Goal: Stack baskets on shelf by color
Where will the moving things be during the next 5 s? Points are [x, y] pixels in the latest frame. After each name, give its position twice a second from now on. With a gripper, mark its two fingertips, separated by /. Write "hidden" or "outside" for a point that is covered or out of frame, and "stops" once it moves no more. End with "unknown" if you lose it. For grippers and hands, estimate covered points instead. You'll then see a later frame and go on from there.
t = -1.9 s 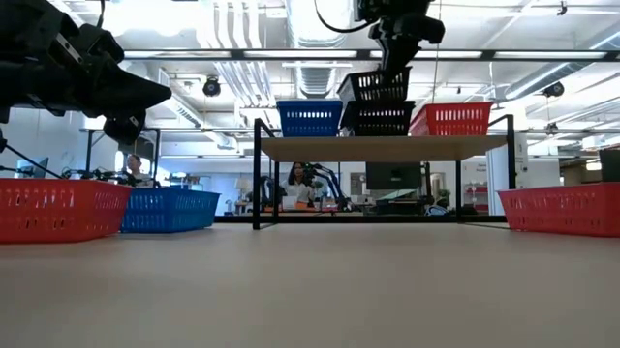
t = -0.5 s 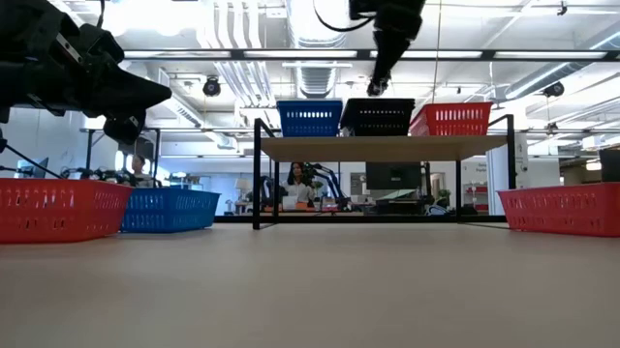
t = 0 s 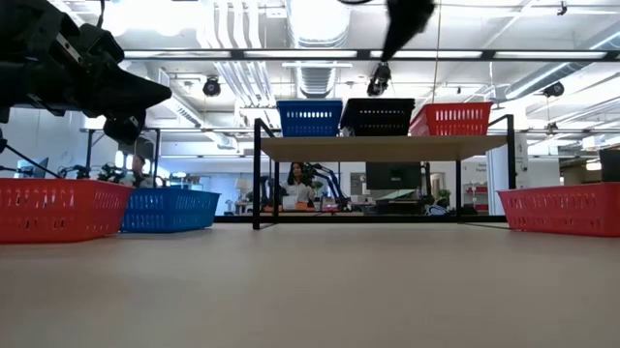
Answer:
red plastic basket: [575, 209] [575, 209] [575, 209] [586, 206] [569, 190] [517, 145] [465, 100] [448, 88] [451, 96] [452, 102] [452, 102]
robot's right gripper: [385, 59]/[385, 59] [525, 114]/[525, 114] outside/[611, 155] outside [590, 161]/[590, 161] [465, 12]/[465, 12] [432, 55]/[432, 55] [441, 79]/[441, 79] [444, 82]/[442, 81] [444, 77]/[442, 76] [446, 75]/[445, 75]

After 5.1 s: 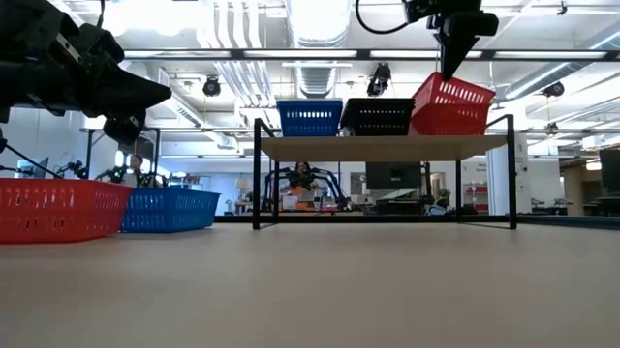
red plastic basket: [452, 102] [449, 114] stops
blue plastic basket: [166, 210] [166, 210] [166, 210] [166, 210] [166, 210] [166, 210] [166, 210] [168, 173] [171, 127] [260, 51] [304, 77]
robot's left gripper: [167, 99]/[167, 99] [167, 99]/[167, 99] [167, 98]/[167, 98] [167, 96]/[167, 96] [178, 77]/[178, 77] [202, 118]/[202, 118] [169, 191]/[158, 196] [171, 209]/[170, 209] [186, 102]/[186, 102] outside [313, 77]/[313, 77]
robot's right gripper: [445, 77]/[445, 77] [443, 79]/[442, 76] [409, 76]/[410, 76] [433, 120]/[434, 120] [433, 125]/[434, 123] stops

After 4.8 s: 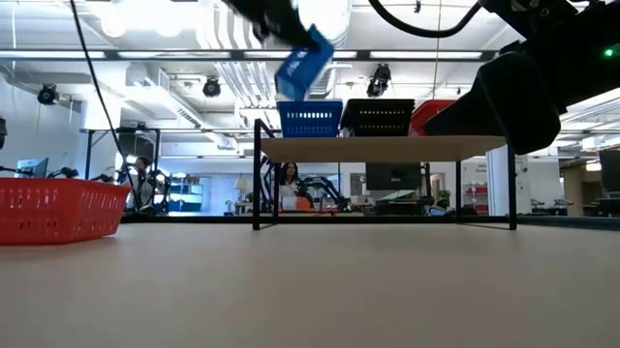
blue plastic basket: [304, 66] [304, 93] [302, 91] [303, 102] [303, 102] [298, 94] [300, 104] [301, 112] stops
robot's left gripper: [314, 48]/[314, 48] [314, 77]/[314, 77] [311, 77]/[311, 77] [310, 78]/[312, 78] [306, 84]/[307, 84] [304, 74]/[304, 74] [303, 81]/[303, 81] [299, 72]/[298, 72] [307, 87]/[307, 89] [301, 81]/[301, 82] [315, 90]/[316, 92]

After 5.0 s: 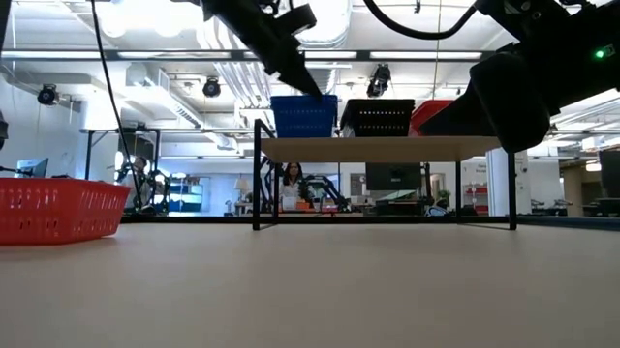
red plastic basket: [52, 211] [52, 211] [52, 211] [52, 211] [52, 211] [52, 211] [52, 211] [65, 208] [128, 200] [282, 193] [330, 186]
robot's left gripper: [315, 90]/[316, 92] [326, 71]/[328, 71] [270, 82]/[272, 85] [271, 98]/[274, 100] [243, 84]/[243, 86] [133, 111]/[129, 106] [68, 160]/[46, 149] [59, 203]/[35, 202] [127, 210]/[127, 210] [263, 215]/[263, 215] [293, 209]/[293, 209]
robot's right gripper: [428, 126]/[430, 125] [428, 127]/[430, 126] [429, 129]/[430, 127] [429, 130]/[431, 128] [430, 131]/[432, 130] [431, 133]/[433, 132] [432, 134]/[433, 133] [432, 134]/[434, 133] [432, 134]/[434, 132] [430, 124]/[427, 123] [395, 179]/[384, 171]

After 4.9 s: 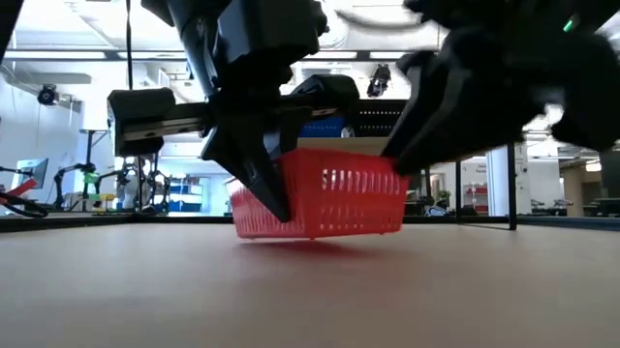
red plastic basket: [319, 195] [377, 150] [435, 105] [451, 54] [438, 57] [438, 81] [447, 94] [449, 105] [450, 114] stops
robot's left gripper: [292, 211]/[292, 211] [315, 185]/[296, 193] [282, 82]/[271, 83] [286, 76]/[283, 69] stops
robot's right gripper: [399, 159]/[389, 151] [382, 188]/[381, 187] [485, 164]/[485, 164] [481, 10]/[481, 10] [465, 51]/[465, 51] [453, 80]/[453, 80] [463, 84]/[463, 84] [464, 84]/[460, 84] [421, 85]/[423, 86] [418, 112]/[418, 112] [405, 102]/[405, 102]

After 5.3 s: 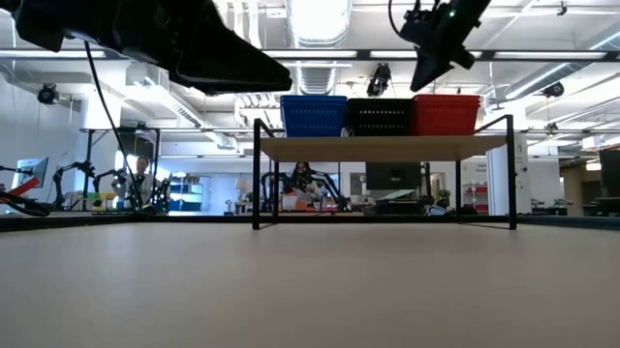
robot's left gripper: [287, 78]/[284, 71] [252, 39]/[255, 36] [264, 93]/[264, 93] [285, 110]/[285, 110] [282, 97]/[283, 97] [279, 96]/[279, 96] [249, 52]/[250, 52] [233, 50]/[233, 50] [208, 54]/[208, 54] [153, 44]/[153, 44] [150, 66]/[150, 66]
robot's right gripper: [412, 84]/[412, 84] [442, 85]/[442, 85] [480, 94]/[480, 94] [476, 114]/[476, 114] [474, 112]/[474, 112] [483, 90]/[483, 90] [478, 72]/[478, 72] [569, 22]/[569, 22] [559, 50]/[559, 50] [539, 61]/[539, 61] [539, 64]/[539, 64]

